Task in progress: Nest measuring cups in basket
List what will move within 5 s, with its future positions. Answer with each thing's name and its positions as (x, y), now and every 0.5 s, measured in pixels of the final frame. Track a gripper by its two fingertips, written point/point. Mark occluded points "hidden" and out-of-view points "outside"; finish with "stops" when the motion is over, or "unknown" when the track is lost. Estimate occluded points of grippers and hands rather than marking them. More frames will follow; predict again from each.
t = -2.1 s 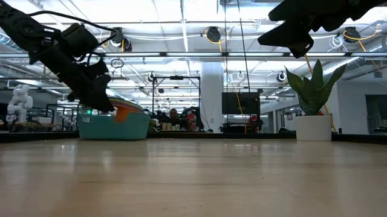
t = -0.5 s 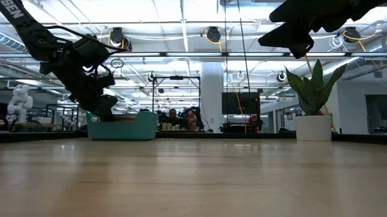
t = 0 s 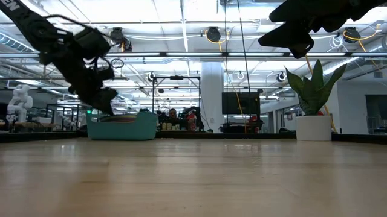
stack of colorful measuring cups: (119, 122) (119, 122) (119, 122) (119, 122) (119, 122) (119, 122) (118, 122) (116, 122) (114, 122) (110, 123) (106, 123)
teal plastic basket: (122, 126) (122, 126) (122, 126) (122, 126) (122, 126) (122, 126) (122, 126) (120, 126) (117, 126) (113, 126) (109, 126)
robot's left gripper: (104, 112)/(111, 116) (117, 96)/(122, 97) (118, 69)/(119, 68) (93, 46)/(93, 45) (78, 49)/(76, 47) (75, 55)/(73, 52) (76, 53)/(75, 50) (79, 42)/(77, 39) (77, 36)/(74, 33) (73, 34)/(71, 31) (75, 27)/(73, 23)
robot's right gripper: (266, 33)/(258, 52) (260, 36)/(255, 54) (204, 44)/(207, 57) (161, 80)/(167, 85) (161, 112)/(165, 114) (151, 122)/(156, 123) (156, 117)/(160, 118) (156, 115)/(160, 116) (148, 123)/(152, 123) (142, 122)/(146, 123) (149, 119)/(153, 119)

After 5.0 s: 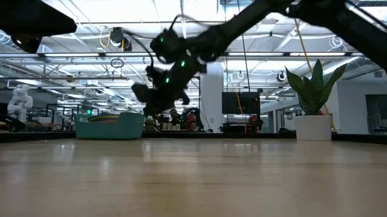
robot's left gripper: (75, 27)/(73, 23) (85, 29)/(82, 26) (103, 39)/(103, 36) (105, 46)/(105, 44) (114, 56)/(114, 55) (119, 58)/(120, 57) (119, 59)/(120, 58) (120, 58)/(121, 57) (120, 58)/(121, 57) (118, 57)/(118, 56) (113, 60)/(113, 58)
robot's right gripper: (149, 119)/(153, 119) (173, 81)/(176, 82) (239, 59)/(237, 62) (283, 50)/(280, 52) (304, 47)/(304, 47) (301, 41)/(301, 41) (299, 51)/(299, 51) (302, 48)/(302, 48) (306, 54)/(306, 54) (303, 65)/(303, 65) (303, 67)/(303, 67)

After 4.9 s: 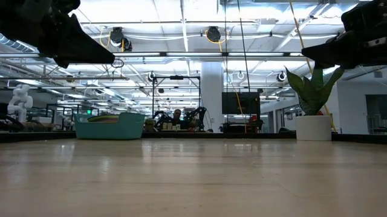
robot's left gripper: (115, 59)/(115, 58) (118, 61)/(118, 60) (110, 60)/(109, 60) (93, 44)/(93, 43) (97, 38)/(97, 37) (94, 40)/(93, 40) (89, 42)/(89, 42) (89, 49)/(88, 48) stops

